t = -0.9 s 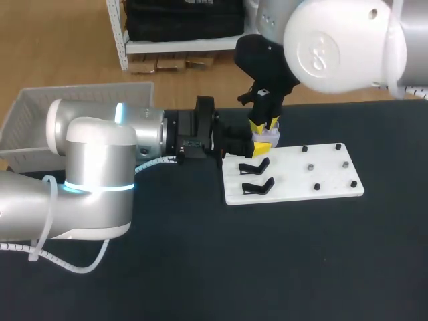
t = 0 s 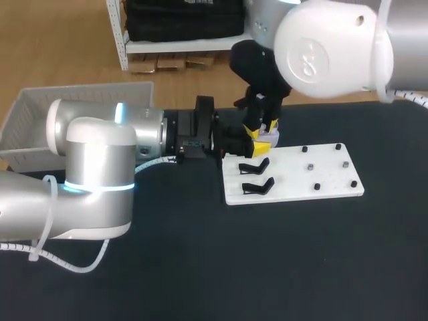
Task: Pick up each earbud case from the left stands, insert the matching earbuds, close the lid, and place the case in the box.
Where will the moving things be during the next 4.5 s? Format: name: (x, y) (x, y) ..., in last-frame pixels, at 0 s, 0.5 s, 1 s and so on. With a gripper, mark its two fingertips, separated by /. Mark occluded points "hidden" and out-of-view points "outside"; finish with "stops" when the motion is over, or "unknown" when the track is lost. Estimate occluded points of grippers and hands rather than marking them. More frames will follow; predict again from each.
lavender earbud case: (265, 134) (265, 134) (265, 134) (265, 134) (265, 134) (265, 136) (257, 129) (191, 101) (121, 94) (108, 107)
robot's left gripper: (267, 138)/(268, 146) (267, 138)/(269, 146) (267, 138)/(269, 146) (267, 138)/(269, 146) (267, 138)/(269, 146) (267, 138)/(269, 146) (261, 131)/(263, 138) (193, 100)/(195, 108) (117, 92)/(119, 100) (109, 107)/(110, 114)
robot's right gripper: (256, 137)/(266, 131) (254, 135)/(266, 129) (255, 134)/(268, 127) (259, 108)/(273, 102) (269, 118)/(283, 113) (267, 126)/(282, 121) (278, 113)/(303, 108) (281, 118)/(321, 110) stops

